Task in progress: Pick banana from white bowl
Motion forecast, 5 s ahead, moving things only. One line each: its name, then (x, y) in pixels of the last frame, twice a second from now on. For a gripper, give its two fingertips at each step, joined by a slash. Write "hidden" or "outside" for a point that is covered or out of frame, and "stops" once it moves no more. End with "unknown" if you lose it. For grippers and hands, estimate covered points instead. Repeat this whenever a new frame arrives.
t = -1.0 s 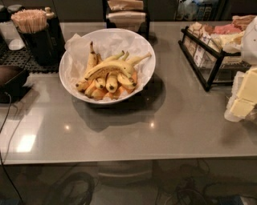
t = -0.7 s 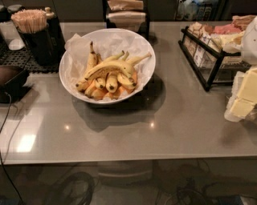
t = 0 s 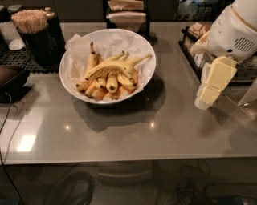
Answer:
spotted yellow banana: (110, 69) (110, 69) (110, 69) (110, 69) (110, 69) (110, 69) (110, 69) (110, 69) (110, 69) (109, 71) (108, 74)
robot gripper: (201, 106)/(193, 50) (189, 100)/(183, 46) (176, 95)/(173, 43) (158, 91)/(156, 41) (128, 88)/(124, 42) (117, 87)/(113, 45) (118, 87)/(118, 46) (111, 83)/(111, 48) (109, 78)/(109, 56) (110, 73)/(109, 61) (111, 73)/(110, 62)

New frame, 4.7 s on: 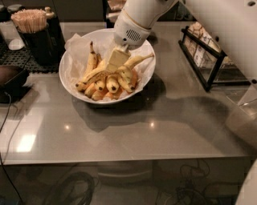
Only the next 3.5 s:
spotted yellow banana: (108, 72) (108, 75) (108, 74) (108, 72) (108, 72) (115, 70) (121, 67) (126, 65)
robot gripper: (111, 72)/(110, 62) (111, 73)/(110, 63) (112, 79)/(112, 57) (113, 85)/(115, 52) (114, 86)/(116, 54) (119, 79)/(120, 54) (125, 71)/(124, 54) (129, 66)/(126, 54)

